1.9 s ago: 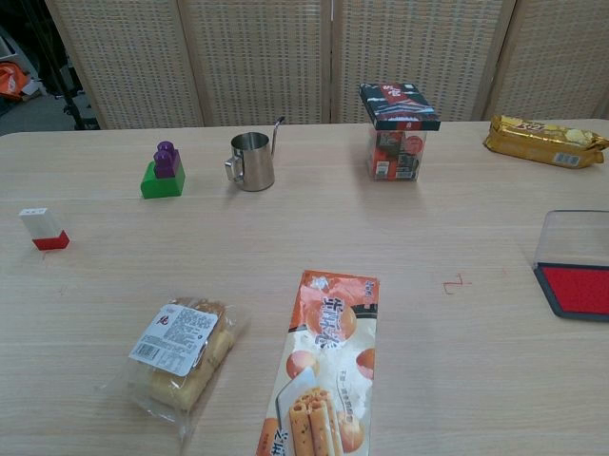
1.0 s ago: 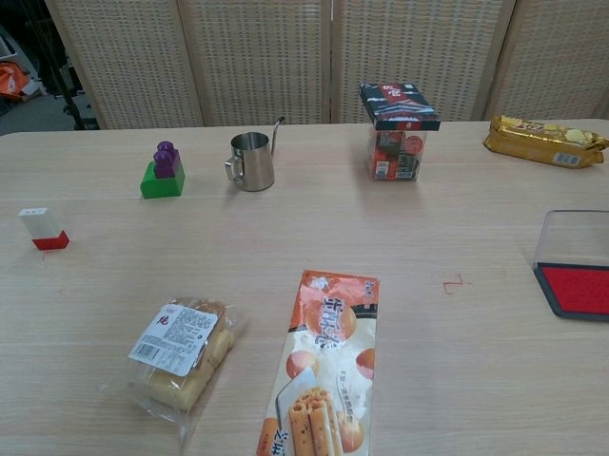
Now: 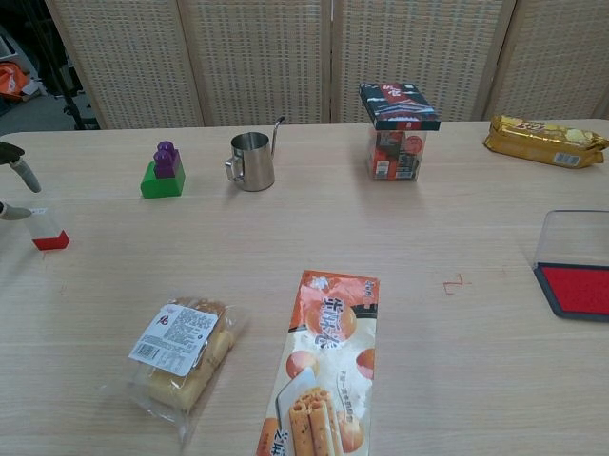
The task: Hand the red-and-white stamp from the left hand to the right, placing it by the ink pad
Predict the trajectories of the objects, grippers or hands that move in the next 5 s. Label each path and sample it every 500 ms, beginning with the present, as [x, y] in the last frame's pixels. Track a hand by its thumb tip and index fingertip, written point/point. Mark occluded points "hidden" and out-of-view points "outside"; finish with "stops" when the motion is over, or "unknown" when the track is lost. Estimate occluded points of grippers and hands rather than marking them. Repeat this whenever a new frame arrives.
red-and-white stamp: [45, 230] [45, 230] [51, 224] [104, 202] [215, 188] [291, 229] [299, 235] stops
left robot hand: [30, 212]/[38, 191] [39, 223]/[40, 208] [44, 219]/[46, 205] [96, 196]/[100, 182] [208, 181]/[213, 165] [287, 221]/[290, 207] [295, 229]/[300, 210] [275, 219]/[287, 180] [173, 133]/[187, 67] [111, 82]/[128, 0] outside

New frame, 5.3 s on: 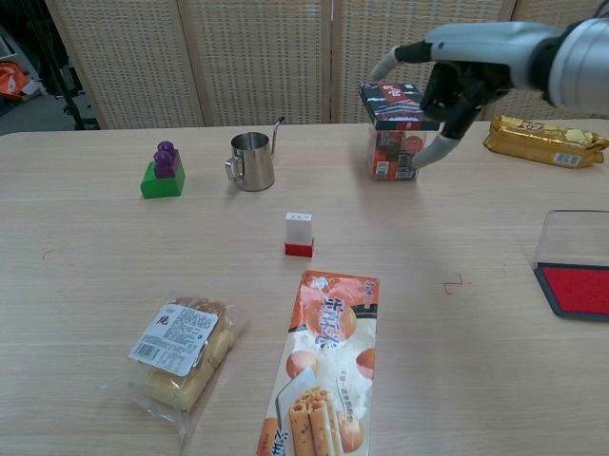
red-and-white stamp: [299, 235] [299, 235] [299, 235] [300, 235] [298, 231] [302, 207] [428, 188] [564, 204] [601, 237] [599, 274] [599, 281]
right robot hand: [414, 164]/[373, 79] [316, 224]/[302, 177] [302, 232]/[296, 194] [305, 224]/[304, 204] [303, 222]/[304, 209] [309, 196]/[309, 184] [444, 174]/[440, 160] outside outside outside outside

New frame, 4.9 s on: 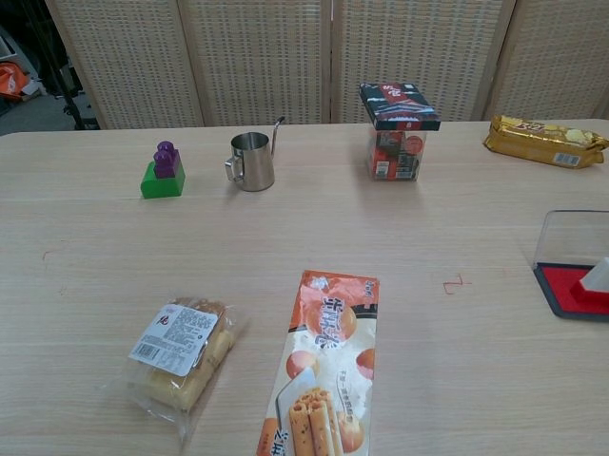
red-and-white stamp: [600, 281] [593, 281] [524, 177] [446, 235] [453, 261] [456, 269] [459, 276] [472, 283] [489, 290] [504, 302] [513, 308]
right robot hand: outside outside [551, 169]/[546, 150] [466, 226]/[461, 212] [471, 252]/[465, 239] [473, 261]/[469, 247] [473, 264]/[466, 251] [482, 265]/[471, 254] [498, 269]/[485, 260] [517, 279]/[502, 271] [533, 268]/[508, 279]

